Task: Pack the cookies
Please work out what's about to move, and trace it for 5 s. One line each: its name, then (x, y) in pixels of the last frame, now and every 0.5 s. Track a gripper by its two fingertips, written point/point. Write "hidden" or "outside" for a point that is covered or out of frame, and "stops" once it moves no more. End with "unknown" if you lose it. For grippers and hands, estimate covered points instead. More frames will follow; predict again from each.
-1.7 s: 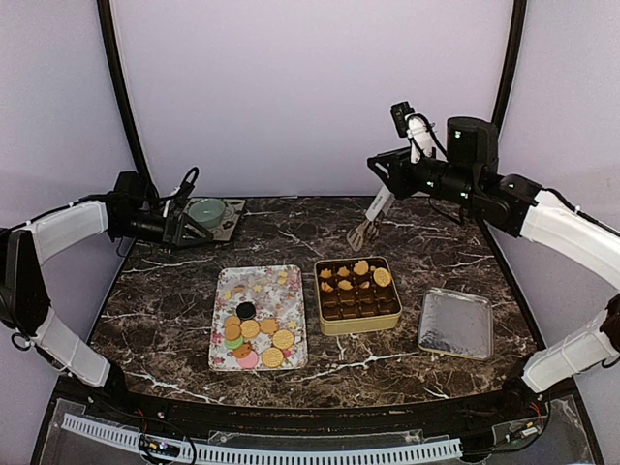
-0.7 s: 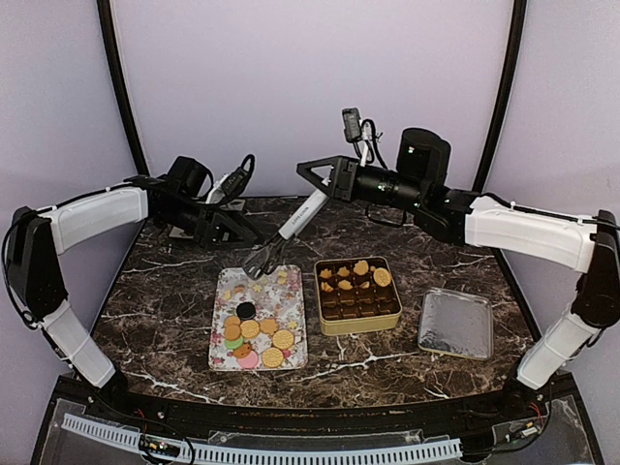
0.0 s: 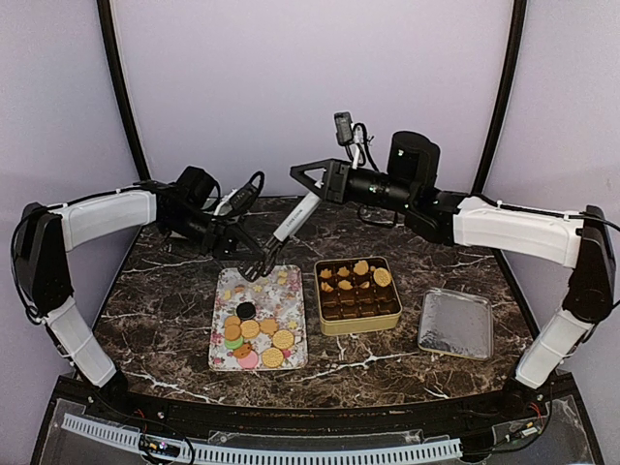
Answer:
white-handled tongs: (284, 231) (284, 223) (284, 216) (283, 216) (285, 214) (311, 209) (362, 214) (372, 226) (369, 224) (366, 226) (365, 228)
robot's left gripper: (264, 255)/(262, 257) (263, 249)/(262, 250) (264, 240)/(263, 241) (262, 237)/(261, 237) (263, 238)/(260, 239) (253, 229)/(251, 235) (218, 225)/(224, 228) (217, 230)/(224, 232) stops
robot's right gripper: (291, 173)/(295, 173) (315, 165)/(331, 169) (300, 202)/(316, 206) (284, 202)/(292, 206) (284, 204)/(288, 205) (308, 199)/(314, 198) (362, 207)/(371, 205) (369, 222)/(377, 220) (365, 218)/(373, 216) (360, 220)/(367, 218) (360, 221)/(367, 218)

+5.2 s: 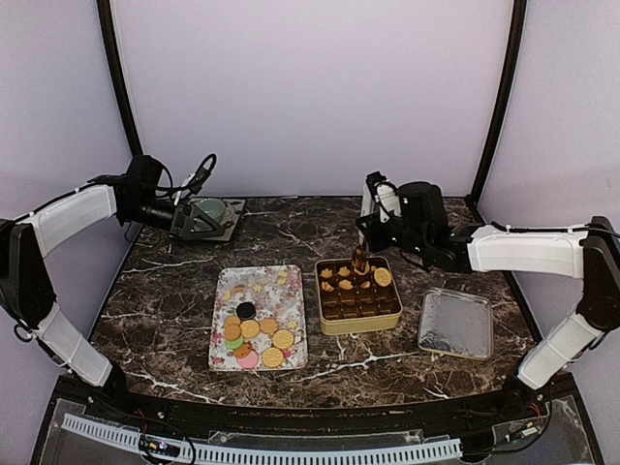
white-handled tongs: (364, 228) (379, 218) (376, 222) (376, 221) (386, 209) (390, 235) (391, 234) (390, 201) (353, 217) (314, 237) (279, 255)
round yellow biscuit: (383, 277) (383, 277) (383, 277) (380, 277) (380, 277) (380, 277) (379, 277) (371, 245) (339, 262) (306, 284) (276, 303)
robot's left gripper: (218, 230)/(223, 232) (218, 230)/(223, 232) (218, 230)/(223, 232) (218, 230)/(223, 232) (218, 230)/(223, 232) (218, 230)/(223, 232) (218, 231)/(223, 232) (218, 231)/(223, 232) (211, 234)/(220, 236) (210, 235)/(220, 237) (209, 240)/(219, 242)
robot's right gripper: (359, 221)/(366, 219) (373, 210)/(382, 208) (368, 217)/(376, 215) (367, 217)/(375, 216) (383, 204)/(398, 201) (384, 228)/(397, 225) (387, 226)/(395, 224) (386, 188)/(394, 187) (291, 244)/(298, 240) (263, 250)/(270, 247) (270, 250)/(286, 242)

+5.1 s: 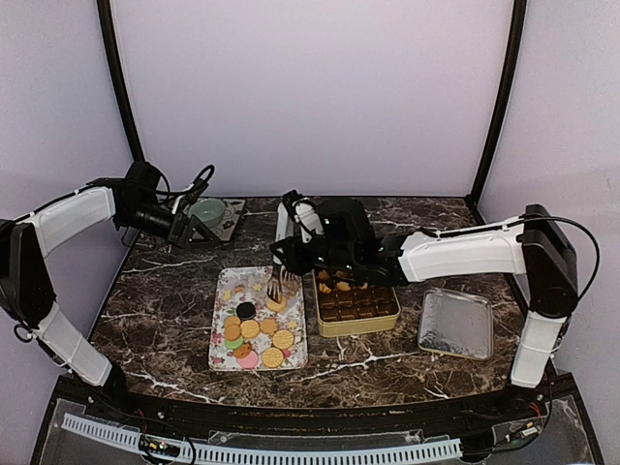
white-handled tongs: (280, 253) (266, 270) (265, 284) (265, 274) (352, 231) (389, 234) (389, 235) (388, 235) (368, 222) (268, 255) (214, 284)
flower-shaped cookie: (268, 325) (269, 326) (269, 323) (268, 313) (344, 268) (383, 271) (383, 275) (379, 279) (377, 280) hidden hidden
robot's left gripper: (209, 240)/(219, 243) (208, 239)/(218, 242) (208, 239)/(218, 242) (208, 239)/(218, 242) (208, 239)/(218, 241) (209, 239)/(218, 241) (209, 239)/(218, 241) (209, 239)/(218, 241) (209, 239)/(218, 241) (199, 237)/(210, 238) (190, 243)/(203, 243)
robot's right gripper: (271, 248)/(287, 240) (251, 272)/(266, 261) (253, 285)/(265, 276) (258, 272)/(266, 266) (340, 219)/(349, 216) (386, 227)/(395, 225) (383, 230)/(392, 227) (379, 232)/(392, 227) (371, 215)/(381, 212) (249, 247)/(258, 240) (204, 283)/(216, 272)

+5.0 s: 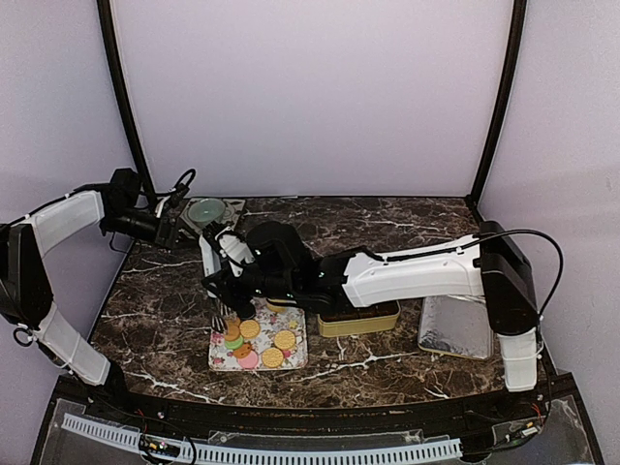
white-handled tongs: (213, 285) (213, 292) (215, 293) (220, 290) (243, 266) (245, 267) (238, 276) (244, 275) (276, 254) (307, 235) (326, 245)
round orange cookie: (232, 332) (232, 331) (232, 330) (238, 325) (243, 320) (243, 319) (244, 319) (253, 312) (278, 293) (303, 276) (323, 287)
robot's right gripper: (204, 283)/(216, 272) (203, 294)/(215, 282) (205, 293)/(215, 283) (210, 288)/(218, 279) (236, 262)/(244, 257) (231, 264)/(241, 257) (224, 273)/(237, 264) (226, 279)/(236, 271) (229, 270)/(240, 261) (307, 229)/(319, 223) (323, 240)/(335, 234)

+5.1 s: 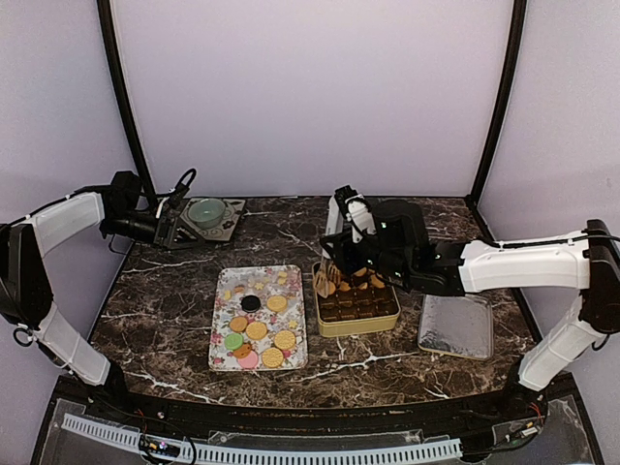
white-handled tongs: (329, 247) (329, 247) (332, 246) (334, 246) (335, 247) (330, 251) (279, 268) (230, 284) (227, 284) (224, 285) (221, 287)
round orange cookie: (326, 289) (326, 294) (327, 296) (327, 298) (327, 301) (326, 303) hidden hidden hidden hidden hidden
robot's right gripper: (322, 240)/(335, 234) (322, 241)/(338, 234) (325, 240)/(338, 234) (324, 244)/(337, 237) (329, 242)/(338, 237) (331, 247)/(340, 243) (286, 235)/(294, 230) (221, 281)/(232, 271) (214, 284)/(229, 273) stops

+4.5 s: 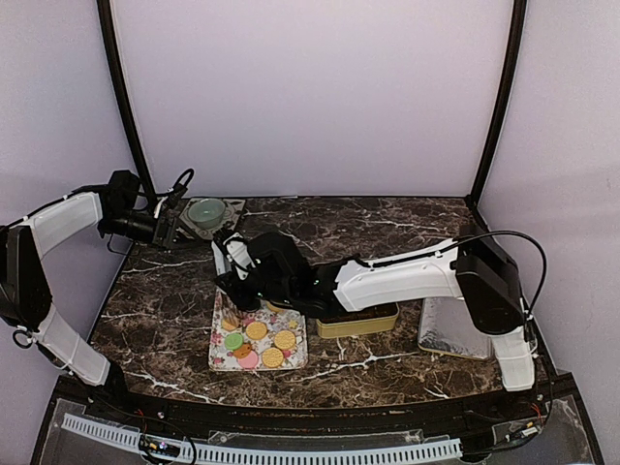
white-handled tongs: (224, 285) (221, 287) (217, 289) (215, 293) (215, 293) (214, 290) (229, 288) (273, 262) (340, 255) (345, 256) (335, 252)
round orange cookie: (231, 324) (228, 327) (225, 330) (226, 330) (227, 331) (228, 329) (238, 324) (277, 300) (341, 294) (345, 302) (344, 302)
robot's right gripper: (216, 282)/(226, 274) (215, 282)/(229, 271) (209, 287)/(223, 276) (207, 292)/(220, 279) (207, 295)/(221, 282) (206, 290)/(217, 280) (222, 286)/(234, 276) (268, 245)/(281, 237) (335, 251)/(349, 244) (337, 251)/(353, 243) (337, 241)/(349, 236)

